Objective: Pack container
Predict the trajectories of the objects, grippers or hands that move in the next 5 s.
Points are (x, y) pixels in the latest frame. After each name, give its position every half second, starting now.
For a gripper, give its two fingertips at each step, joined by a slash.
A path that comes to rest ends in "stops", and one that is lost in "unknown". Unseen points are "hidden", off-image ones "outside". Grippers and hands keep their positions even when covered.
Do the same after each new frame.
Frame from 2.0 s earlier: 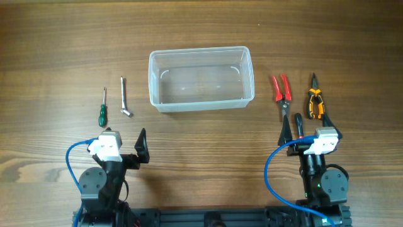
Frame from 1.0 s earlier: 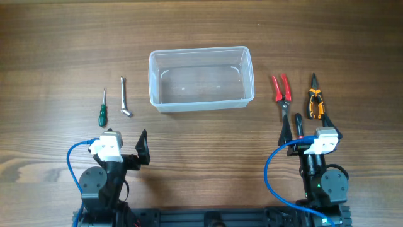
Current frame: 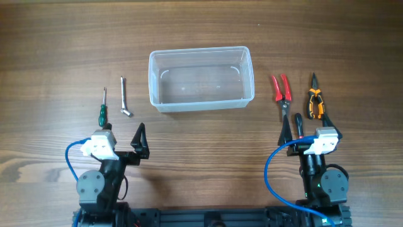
orange and black pliers: (315, 99) (315, 99) (315, 99) (315, 99) (315, 99) (313, 98) (311, 97) (311, 96) (312, 96) (309, 96) (303, 94)
robot's left gripper: (111, 124)/(142, 124) (69, 84)/(103, 71) (60, 71)/(91, 55) (62, 76)/(93, 59) stops
robot's right gripper: (286, 116)/(321, 114) (279, 116)/(312, 112) (270, 56)/(302, 49) (299, 82)/(327, 90) (317, 106)/(338, 113) (315, 94)/(333, 98) (305, 105)/(320, 110) (309, 100)/(324, 99) (315, 101)/(325, 100) (309, 101)/(316, 99) (304, 96)/(306, 97)

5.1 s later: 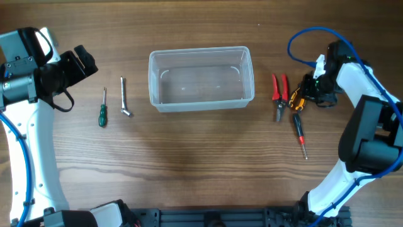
orange and black pliers: (302, 94) (290, 51) (245, 68) (224, 81) (221, 78) (221, 74) stops
robot's right gripper: (302, 97)/(305, 97) (260, 49)/(262, 50) (227, 67)/(229, 66) (225, 75)/(225, 73) (224, 69)/(229, 54) (282, 70)/(305, 74) (295, 110)/(314, 115) (295, 118)/(311, 119) (291, 120)/(304, 123) stops

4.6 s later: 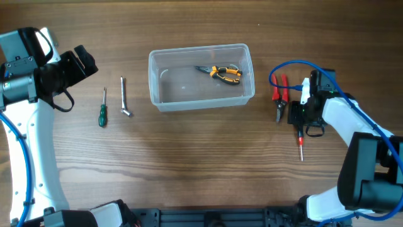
black and red screwdriver: (300, 134) (300, 134) (301, 133) (301, 132) hidden hidden hidden hidden (218, 83) stops
red-handled snips: (280, 96) (280, 96) (280, 96) (280, 96) (280, 96) (280, 96) (279, 97) (279, 97) (278, 98) (275, 62) (233, 61)
robot's right gripper: (289, 119)/(304, 121) (287, 120)/(305, 122) (285, 129)/(302, 133) (296, 126)/(305, 126) (305, 73)/(308, 74) (202, 59)/(203, 55) (200, 87)/(204, 69) (288, 63)/(310, 65) (280, 94)/(291, 97) (287, 80)/(289, 80) (193, 53)/(193, 51)

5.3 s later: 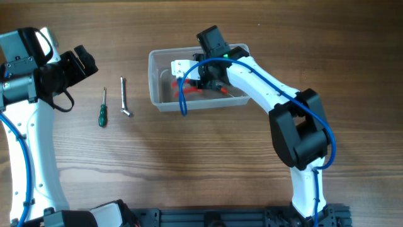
silver socket wrench: (125, 98) (125, 98) (125, 98) (125, 98) (125, 98) (125, 98) (115, 67) (167, 77) (179, 83) stops
robot's left gripper: (62, 76)/(93, 59) (62, 76)/(93, 59) (72, 77)/(100, 59) (104, 81)/(132, 77) (113, 87)/(139, 86) (124, 88)/(130, 88) (119, 56)/(119, 56) (194, 66)/(194, 66) (164, 30)/(191, 56) (77, 105)/(97, 97) (97, 118)/(116, 115)
robot's right gripper: (189, 81)/(189, 74) (315, 9)/(350, 13) (319, 40)/(347, 54) (318, 44)/(345, 58) (315, 50)/(343, 64) (315, 51)/(343, 65) (316, 50)/(342, 67) stops

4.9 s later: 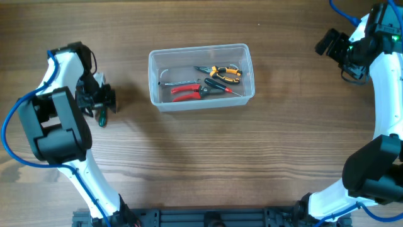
green screwdriver: (103, 110) (103, 99) (99, 54) hidden (185, 75) stops
robot's left gripper: (96, 115)/(116, 112) (105, 116)/(106, 116) (128, 35)/(129, 36) (182, 64)/(183, 70) (131, 9)/(162, 31) (14, 51)/(51, 34) (14, 51)/(51, 34) (15, 51)/(51, 34) (15, 52)/(51, 34) (26, 49)/(65, 33) (65, 137)/(102, 123)
robot's right gripper: (317, 47)/(342, 64) (317, 47)/(342, 64) (317, 47)/(342, 64) (317, 47)/(342, 64) (317, 47)/(342, 64) (317, 47)/(342, 64) (281, 25)/(318, 30) (305, 115)/(336, 125) (299, 122)/(329, 131) stops

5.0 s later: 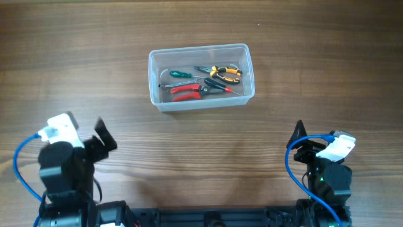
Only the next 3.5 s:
robot's left gripper: (65, 137)/(102, 123) (102, 126)/(126, 115) (109, 133)/(133, 123) stops

